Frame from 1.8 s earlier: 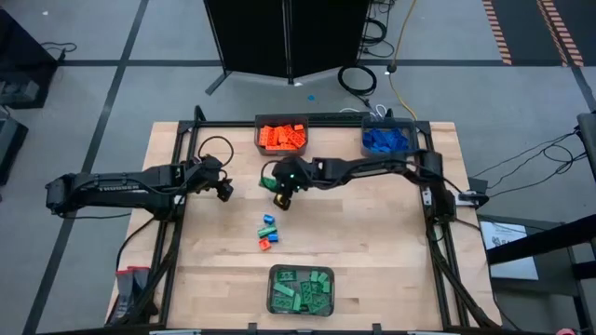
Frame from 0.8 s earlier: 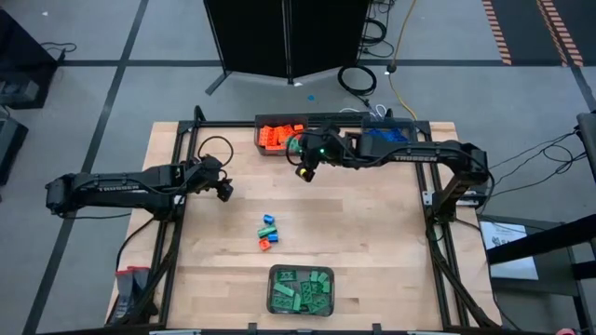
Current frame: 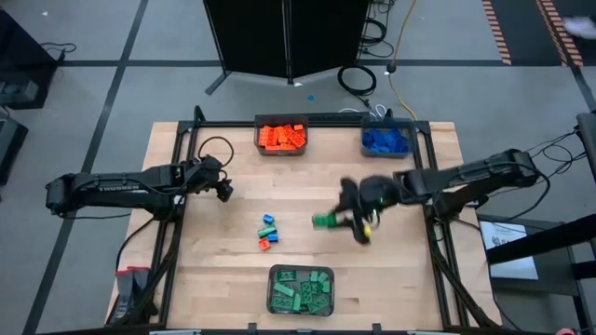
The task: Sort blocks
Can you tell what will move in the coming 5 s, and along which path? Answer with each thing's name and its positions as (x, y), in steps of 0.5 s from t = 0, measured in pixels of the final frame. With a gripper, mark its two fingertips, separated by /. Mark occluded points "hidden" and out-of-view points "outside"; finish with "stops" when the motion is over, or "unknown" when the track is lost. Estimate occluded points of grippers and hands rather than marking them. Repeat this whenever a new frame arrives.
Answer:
large green block: (324, 221) (322, 283) (312, 273) (304, 274) stops
small blue block: (268, 220) (268, 220) (268, 220) (268, 220) (268, 220) (268, 220) (268, 220) (269, 219) hidden hidden (374, 144)
robot's right gripper: (328, 224)/(327, 216) (331, 285)/(326, 279) (317, 277)/(312, 269) (313, 271)/(306, 256) (281, 201)/(283, 188) (260, 208)/(263, 195) (263, 219)/(266, 208) (266, 221)/(269, 211) (272, 204)/(273, 200) (329, 161)/(331, 158) (390, 143)/(394, 142)

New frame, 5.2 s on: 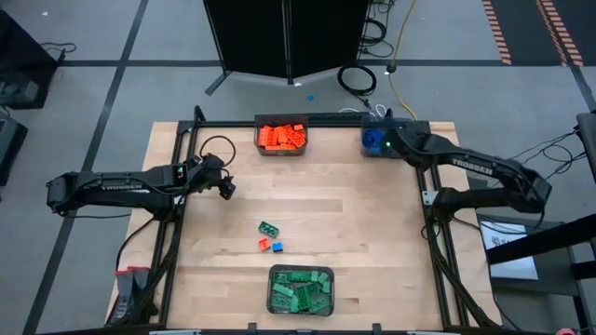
green rectangular block: (268, 229) (268, 229) (268, 229) (268, 229) (268, 229) (268, 228) (265, 223) (265, 228) (271, 257) (278, 282) (281, 281)
robot's right gripper: (404, 144)/(409, 144) (395, 140)/(410, 141) (332, 152)/(341, 146) (282, 200)/(288, 186) (259, 221)/(263, 206) (269, 234)/(274, 220) (274, 222)/(275, 216) (269, 228)/(267, 220) (277, 261)/(273, 254) (280, 283)/(278, 275) (292, 286)/(290, 265)

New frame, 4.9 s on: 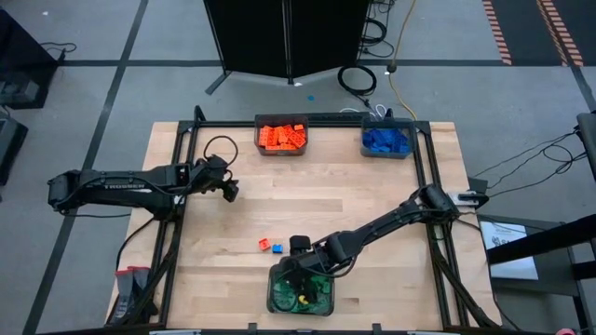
small blue block: (277, 248) (277, 248) (277, 248) (277, 248) (277, 248) hidden hidden (309, 247) (318, 238) hidden (335, 237)
robot's right gripper: (290, 285)/(288, 267) (276, 275)/(275, 254) (276, 227)/(277, 212) (279, 252)/(276, 238) (278, 254)/(275, 241) (278, 257)/(276, 247) (278, 243)/(277, 239) (291, 201)/(291, 201) (317, 221)/(316, 220) (321, 249)/(313, 234) (322, 252)/(315, 239)

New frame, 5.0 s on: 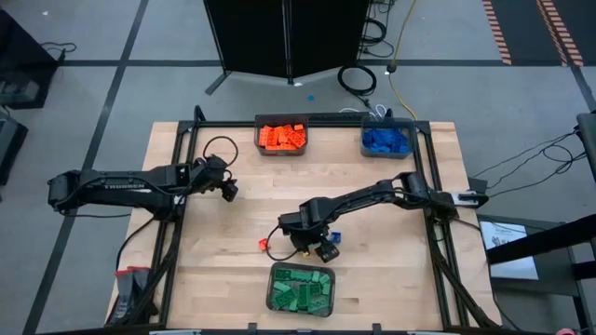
small blue block: (335, 237) hidden hidden hidden hidden hidden hidden (371, 131) (371, 135) (371, 137) hidden
robot's right gripper: (322, 252)/(315, 239) (330, 238)/(326, 224) (341, 242)/(341, 228) (333, 246)/(335, 232) (333, 240)/(335, 229) (331, 230)/(333, 223) (353, 154)/(357, 148) (391, 118)/(398, 116) (387, 132)/(396, 130) (362, 132)/(374, 128) (294, 176)/(297, 163)

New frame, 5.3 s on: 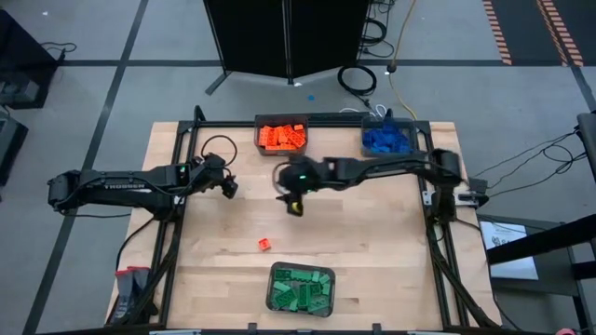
small orange block: (264, 244) (264, 244) (264, 244) (264, 244) (264, 244) (263, 234) (258, 179) (264, 122) (265, 130) stops
robot's left gripper: (224, 168)/(235, 176) (225, 170)/(236, 179) (225, 170)/(236, 179) (225, 170)/(236, 179) (225, 170)/(236, 178) (225, 170)/(236, 178) (225, 170)/(236, 178) (225, 170)/(236, 178) (224, 170)/(236, 178) (224, 170)/(235, 179) (238, 149)/(247, 159)
robot's right gripper: (277, 197)/(279, 183) (272, 238)/(266, 225) (267, 247)/(260, 234) (267, 249)/(261, 236) (266, 247)/(263, 239) (266, 243)/(264, 236) (256, 179)/(256, 172) (267, 125)/(270, 120) (269, 131)/(275, 127) (268, 132)/(274, 126) (325, 142)/(323, 130)

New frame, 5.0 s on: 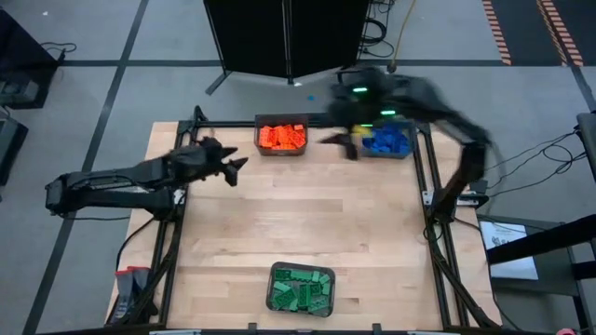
robot's left gripper: (237, 152)/(248, 161) (197, 139)/(197, 156) (181, 151)/(181, 166) (226, 177)/(225, 189) (236, 184)/(235, 196) stops
robot's right gripper: (315, 140)/(313, 128) (443, 170)/(439, 155) (392, 186)/(389, 175) (384, 195)/(380, 185) (380, 200)/(376, 191) (375, 204)/(372, 195) stops

